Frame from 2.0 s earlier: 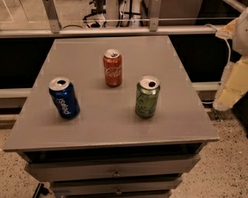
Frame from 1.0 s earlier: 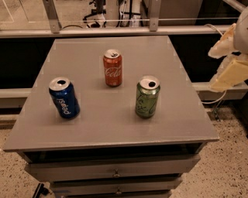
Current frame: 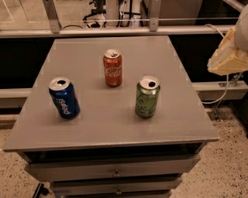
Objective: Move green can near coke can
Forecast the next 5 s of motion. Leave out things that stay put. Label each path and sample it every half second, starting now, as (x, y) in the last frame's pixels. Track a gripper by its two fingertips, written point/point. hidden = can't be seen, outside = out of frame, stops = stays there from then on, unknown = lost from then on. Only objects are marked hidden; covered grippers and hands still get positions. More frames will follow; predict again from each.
robot gripper with yellow fingers: (209, 71)/(209, 67) (210, 73)/(209, 64) (211, 84)/(210, 55) (216, 103)/(218, 18) (212, 103)/(214, 19) (199, 103)/(200, 23) (183, 105)/(183, 31) (169, 113)/(164, 44) (160, 116)/(153, 53) (154, 115)/(146, 61) (150, 109)/(143, 70)

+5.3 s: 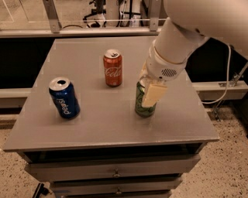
green soda can: (147, 96) (150, 92) (150, 84) (146, 74) (138, 64) (134, 64) (135, 65) (135, 67) (134, 70) (132, 71) (129, 72)
robot gripper with yellow fingers: (146, 106)/(141, 76) (150, 102)/(145, 71) (150, 94)/(145, 62) (146, 83)/(141, 51) (138, 73)/(133, 41) (132, 72)/(131, 43) (131, 72)/(133, 44) (129, 73)/(134, 47) (128, 74)/(135, 49) (126, 75)/(133, 52) (123, 76)/(131, 54)

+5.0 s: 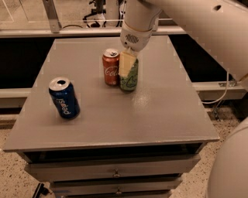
robot gripper with yellow fingers: (123, 76)/(131, 54) (124, 76)/(132, 54) (125, 76)/(133, 54) (123, 79)/(133, 45) (121, 83)/(134, 36) (122, 83)/(134, 35) (125, 83)/(135, 35) (127, 83)/(135, 35) (131, 84)/(136, 35) (136, 86)/(136, 37) (143, 89)/(135, 40)

